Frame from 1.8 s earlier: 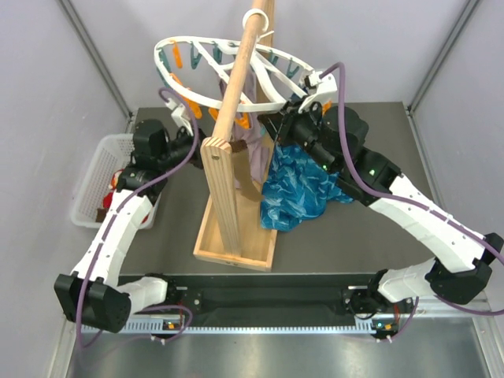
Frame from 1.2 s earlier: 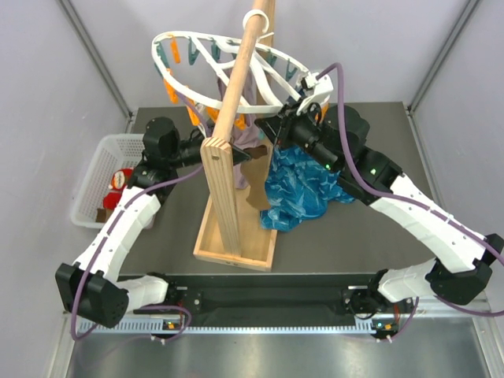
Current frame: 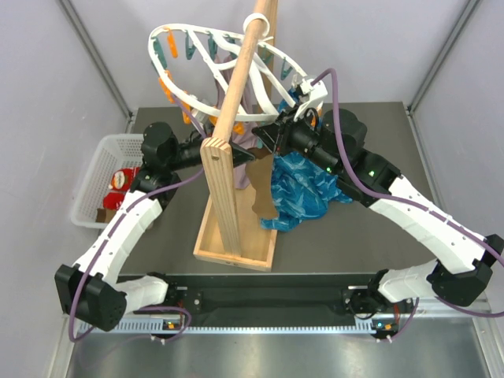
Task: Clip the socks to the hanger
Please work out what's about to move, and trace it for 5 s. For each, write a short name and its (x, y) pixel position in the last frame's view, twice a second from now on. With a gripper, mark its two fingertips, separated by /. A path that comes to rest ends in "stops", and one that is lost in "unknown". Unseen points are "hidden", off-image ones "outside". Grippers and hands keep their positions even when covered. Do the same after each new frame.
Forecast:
brown sock: (261, 180) (261, 180) (261, 177) (270, 174) (267, 173) (249, 171) (251, 170) (258, 173) (266, 174) (273, 175) (262, 171)
white round clip hanger: (234, 76) (233, 77) (234, 78) (238, 79) (240, 79) (238, 78) (237, 77) (239, 78) (242, 79) (245, 81) (238, 79)
robot's left gripper: (255, 156)/(255, 156) (255, 155)/(255, 155) (253, 148)/(253, 148) (252, 146)/(254, 149) (230, 160)/(237, 166) (210, 155)/(220, 161) (196, 141)/(207, 144) (213, 129)/(223, 132) (244, 125)/(247, 126) (252, 135)/(255, 136) (232, 141)/(246, 146)
robot's right gripper: (256, 129)/(257, 128) (255, 130)/(257, 129) (256, 133)/(258, 132) (250, 144)/(266, 136) (259, 150)/(282, 139) (260, 156)/(278, 145) (277, 144)/(299, 135) (293, 141)/(316, 132) (289, 149)/(308, 137) (279, 155)/(294, 142) (249, 150)/(258, 141)

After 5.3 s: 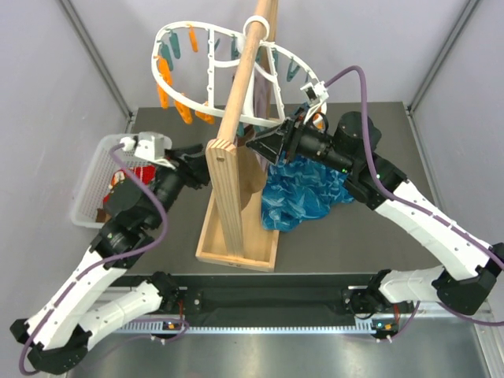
brown sock: (249, 170) (250, 169) (253, 170) (256, 169) (264, 174) (268, 172) (270, 169) (273, 169) (278, 173) (273, 171) (273, 168)
robot's left gripper: (202, 145)/(216, 148) (186, 138)/(204, 141) (201, 127)/(224, 135) (214, 123)/(229, 133) (227, 121)/(235, 129) (226, 121)/(235, 131) (239, 126)/(243, 130) (257, 131)/(259, 135) (257, 135)/(260, 139) stops
robot's right gripper: (247, 142)/(255, 136) (248, 139)/(258, 134) (249, 138)/(259, 133) (255, 137)/(265, 132) (262, 134)/(272, 129) (265, 138)/(275, 132) (271, 144)/(280, 138) (268, 151)/(276, 136) (244, 148)/(254, 131) (242, 141)/(253, 127) (237, 135)/(246, 125)

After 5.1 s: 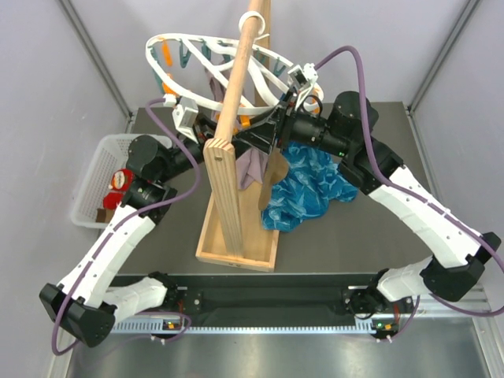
brown sock: (273, 167) (276, 166) (280, 161) (286, 161) (290, 160) stops
red patterned sock: (131, 178) (131, 178) (131, 178) (131, 178) (131, 178) (133, 178) (133, 177) (130, 172) (141, 160) (153, 147) (148, 156)
white round clip hanger: (235, 75) (239, 75) (243, 74) (247, 76) (252, 77) stops
robot's left gripper: (254, 136)/(256, 140) (243, 136)/(252, 148) (229, 143)/(245, 158) (203, 153)/(222, 153) (145, 181)/(168, 168) (135, 173)/(145, 162) (138, 183)/(146, 173) (142, 172)/(142, 172) (152, 147)/(152, 147) (149, 128)/(149, 128) (128, 143)/(128, 143)
robot's right gripper: (236, 133)/(243, 125) (237, 124)/(239, 122) (243, 114)/(245, 113) (249, 113)/(251, 112) (253, 113)/(256, 113) stops

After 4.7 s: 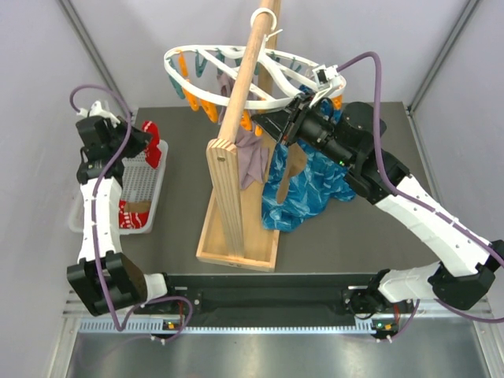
brown sock: (292, 162) (291, 163) (291, 163) (290, 162) (287, 161) (286, 160) (287, 161) (287, 162) (290, 173) stops
red patterned sock: (151, 143) (146, 163) (141, 178) (140, 177) (139, 176) (140, 174) (146, 169) (176, 145) (241, 173) (262, 183) (259, 183)
white round clip hanger: (254, 77) (254, 78) (254, 78) (251, 78) (249, 78) (247, 78) (248, 78) (249, 79) (247, 82) (247, 83) (240, 82)
robot's left gripper: (150, 136)/(150, 136) (123, 134)/(123, 134) (132, 171)/(143, 160) (119, 183)/(124, 172) (120, 188)/(124, 177) (123, 176)/(123, 176) (125, 159)/(125, 159) (173, 128)/(173, 128) (233, 152)/(233, 152) (250, 163)/(250, 163) (251, 163)/(251, 163)
robot's right gripper: (255, 116)/(257, 115) (254, 116)/(256, 115) (254, 117)/(256, 116) (254, 117)/(256, 116) (248, 116)/(251, 115) (248, 117)/(250, 116) (250, 118)/(252, 117) (249, 119)/(251, 118) (250, 129)/(252, 127) (251, 132)/(253, 131) (253, 133)/(254, 132)

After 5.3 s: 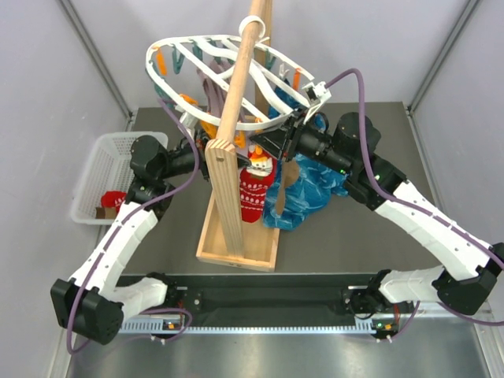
brown sock: (287, 174) (286, 173) (284, 172) (285, 170) (280, 171) (265, 175) (266, 174) (279, 173) (307, 171) (307, 169) (304, 168)
red patterned sock: (255, 183) (254, 182) (253, 181) (255, 175) (253, 165) (239, 161) (236, 161) (256, 167) (287, 178) (279, 176) (269, 173)
white round clip hanger: (235, 82) (234, 81) (235, 81) (241, 83) (243, 83) (241, 80) (240, 80) (248, 84) (254, 88) stops
robot's left gripper: (250, 160)/(250, 160) (247, 158)/(247, 158) (246, 153)/(246, 153) (243, 145)/(245, 150) (232, 142)/(239, 149) (222, 137)/(230, 146) (220, 132)/(222, 133) (239, 146)/(240, 148) (268, 159)/(269, 161) stops
robot's right gripper: (253, 136)/(255, 134) (254, 136)/(256, 135) (254, 137)/(256, 136) (254, 145)/(266, 138) (268, 147)/(284, 138) (268, 151)/(285, 142) (275, 152)/(292, 143) (270, 161)/(282, 149) (261, 164)/(269, 153) (249, 159)/(258, 150) (252, 148)/(253, 147)

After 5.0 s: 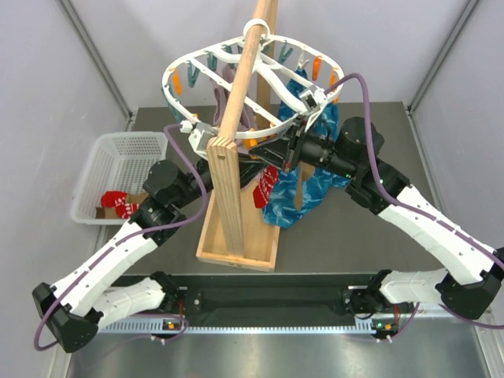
brown sock: (304, 168) (299, 168) (298, 169) (292, 172) (296, 173) (297, 172) (294, 169) (292, 168) (292, 167) (291, 165) (290, 163)
red patterned sock: (269, 172) (269, 172) (270, 173) (274, 172) (276, 172) (275, 170) (266, 163) (255, 154) (254, 155) (265, 162) (275, 167)
white round clip hanger: (253, 87) (252, 87) (251, 87) (248, 87) (250, 87) (250, 87) (246, 86) (242, 85) (240, 85) (237, 84) (235, 83)
robot's left gripper: (266, 160)/(268, 162) (266, 162)/(273, 171) (257, 161)/(259, 167) (257, 159)/(259, 167) (261, 157)/(262, 164) (262, 155)/(262, 157) (251, 147)/(253, 149) (248, 146)/(250, 148) (246, 145)/(248, 148) (244, 143)/(247, 145) (240, 140)/(243, 142)
robot's right gripper: (252, 148)/(252, 147) (249, 151)/(249, 151) (252, 149)/(252, 149) (255, 149)/(255, 149) (256, 150)/(256, 149) (258, 147)/(258, 147) (252, 143)/(260, 139) (243, 143)/(259, 137) (239, 145)/(260, 135) (233, 146)/(249, 138) (226, 143)/(243, 135)

